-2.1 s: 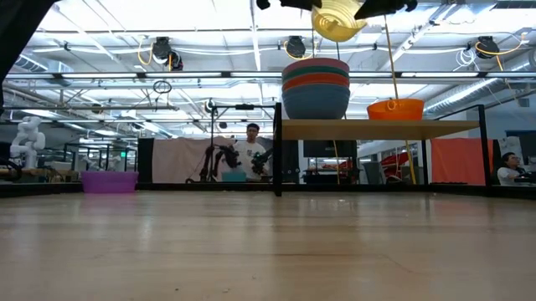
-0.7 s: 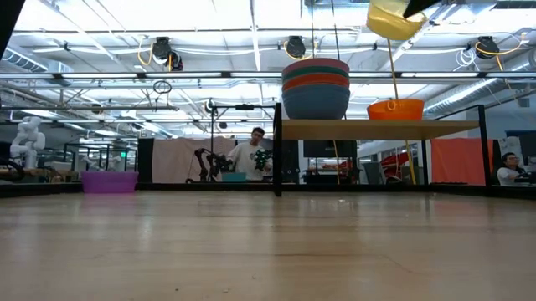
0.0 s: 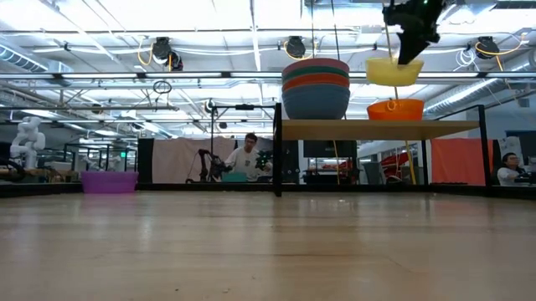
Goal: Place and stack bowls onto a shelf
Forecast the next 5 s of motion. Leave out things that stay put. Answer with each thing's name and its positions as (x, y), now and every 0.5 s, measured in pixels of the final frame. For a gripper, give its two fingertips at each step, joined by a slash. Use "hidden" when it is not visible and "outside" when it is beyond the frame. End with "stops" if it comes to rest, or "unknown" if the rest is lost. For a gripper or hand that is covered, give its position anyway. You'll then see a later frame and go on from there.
yellow translucent bowl: (394, 72) (395, 94) (396, 103) stops
right gripper: (398, 64)/(405, 65) (399, 86)/(405, 86) (397, 95)/(403, 95) (394, 93)/(398, 93) (393, 66)/(396, 68) (388, 33)/(391, 37) (382, 30)/(386, 34) (375, 15)/(379, 17) outside outside outside

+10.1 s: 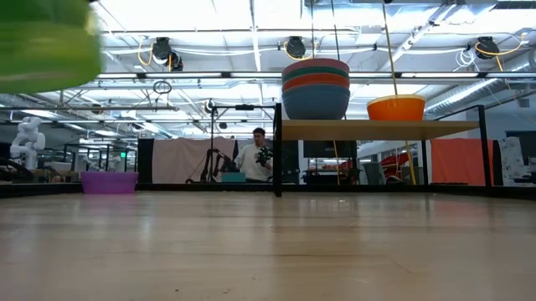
green translucent bowl: (40, 42) (191, 6) (272, 1) (332, 2) (333, 3) (328, 11) (322, 17) (325, 16) (330, 17) (335, 18) (341, 9)
left gripper: outside (179, 15)/(176, 18) (266, 5)/(264, 8) (322, 11)/(321, 13) (323, 6)/(321, 7) (314, 20)/(312, 21) (307, 24)/(305, 26) (308, 22)/(306, 24) (312, 21)/(309, 24) (317, 20)/(311, 24) outside
right gripper: outside outside outside outside outside outside (346, 2)/(349, 3) (344, 10)/(346, 12) (346, 13)/(349, 16) (350, 15)/(352, 18) (356, 11)/(358, 13)

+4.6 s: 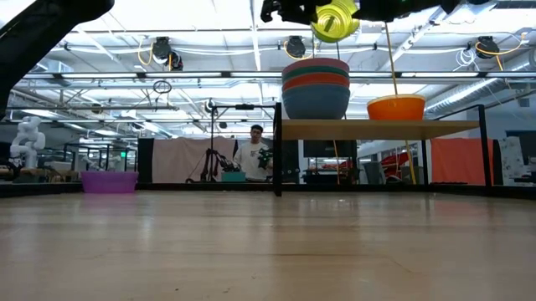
green translucent bowl: (336, 18) (342, 7) (348, 14) (373, 15) (398, 38) (404, 77) (398, 97) (392, 105) stops
left gripper: (318, 20)/(312, 24) outside outside outside outside outside outside outside outside (195, 20)/(205, 18) (171, 61)/(181, 62)
right gripper: (351, 16)/(353, 18) (358, 9)/(359, 11) (363, 13)/(365, 15) (384, 11)/(386, 14) (405, 34)/(408, 35) (409, 68)/(416, 68) (402, 92)/(408, 92) (393, 93)/(398, 93) (380, 65)/(384, 66) (376, 27)/(379, 30) (382, 8)/(385, 11)

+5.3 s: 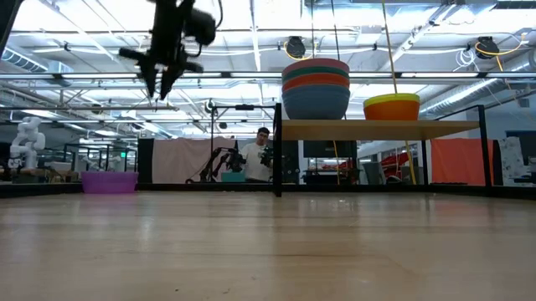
purple translucent bowl: (110, 182) (110, 182) (110, 182) (111, 182) (118, 181) (124, 179) (206, 120) (277, 34) hidden hidden hidden
left gripper: (152, 98)/(162, 100) (133, 132)/(143, 135) (117, 162)/(127, 165) (112, 175)/(122, 179) (121, 179)/(128, 181) (131, 182)/(134, 183) (216, 110)/(220, 111) outside outside outside outside

